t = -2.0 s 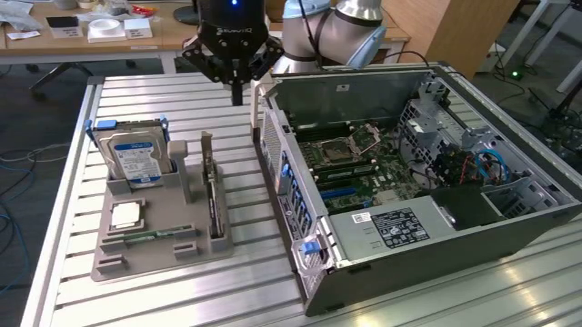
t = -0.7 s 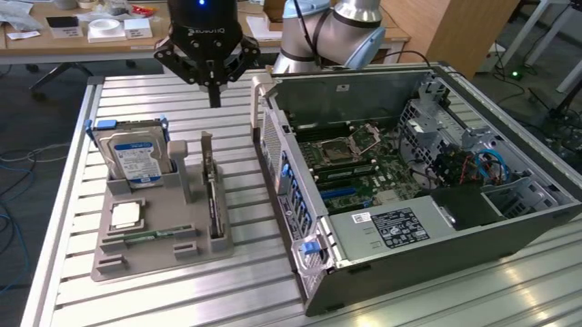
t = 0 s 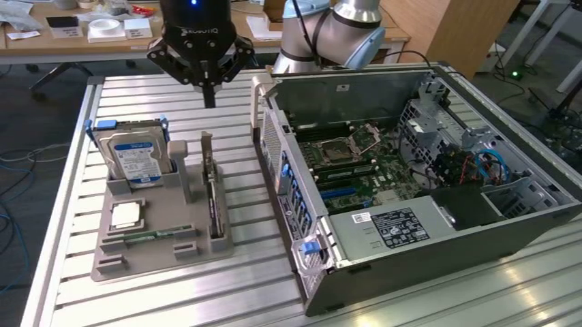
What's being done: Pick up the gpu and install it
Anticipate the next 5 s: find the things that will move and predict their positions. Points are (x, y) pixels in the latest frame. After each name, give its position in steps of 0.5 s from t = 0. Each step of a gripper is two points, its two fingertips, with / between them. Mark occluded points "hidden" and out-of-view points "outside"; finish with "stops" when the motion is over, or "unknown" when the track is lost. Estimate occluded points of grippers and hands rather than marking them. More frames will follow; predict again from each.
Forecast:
gripper: (210, 104)/(209, 104) (207, 104)/(206, 104) (206, 108)/(206, 108) (201, 111)/(200, 111) (200, 115)/(199, 115) (200, 121)/(200, 121) (198, 125)/(197, 125) (194, 129)/(194, 129) stops

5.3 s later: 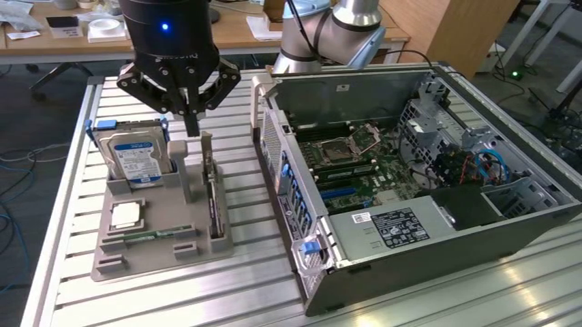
gripper: (194, 131)/(193, 131) (201, 131)/(186, 132) (206, 130)/(180, 132) (206, 133)/(181, 135) (207, 138)/(182, 140) (207, 143)/(183, 145) (208, 148)/(184, 150) (209, 153)/(185, 155) (209, 157)/(186, 159) stops

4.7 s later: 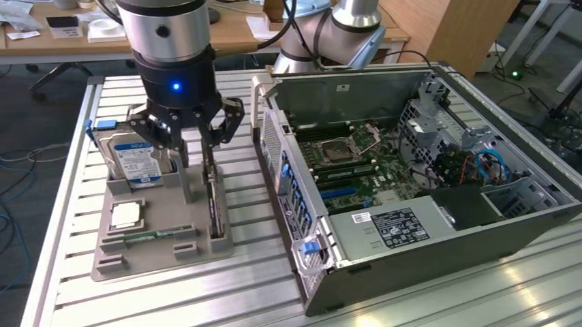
gripper: (210, 160)/(186, 163) (210, 161)/(186, 163) (210, 162)/(187, 164) (210, 165)/(187, 168) (211, 169)/(188, 172) (211, 173)/(189, 176) (211, 176)/(189, 178) (212, 177)/(190, 179) (215, 177)/(194, 180) (217, 180)/(196, 182) (218, 183)/(197, 186)

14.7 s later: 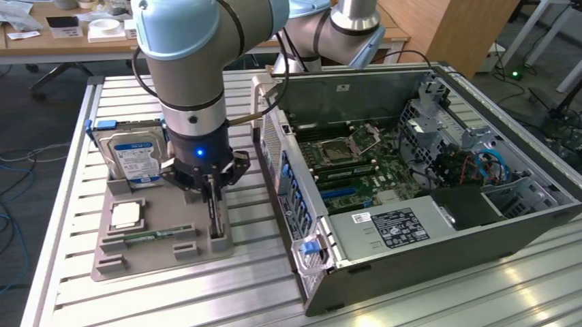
graphics card: (212, 193) (212, 193) (212, 193) (212, 193) (213, 193) (213, 193) (212, 189) (211, 184) (210, 177) (209, 170) (208, 166)
gripper: (217, 197)/(206, 198) (217, 197)/(206, 198) (217, 197)/(206, 198) (216, 197)/(206, 198) (216, 197)/(206, 198) (216, 196)/(206, 198) (216, 193)/(206, 194) (215, 188)/(205, 189) (214, 182)/(204, 183) (214, 176)/(203, 177) (213, 169)/(202, 170)

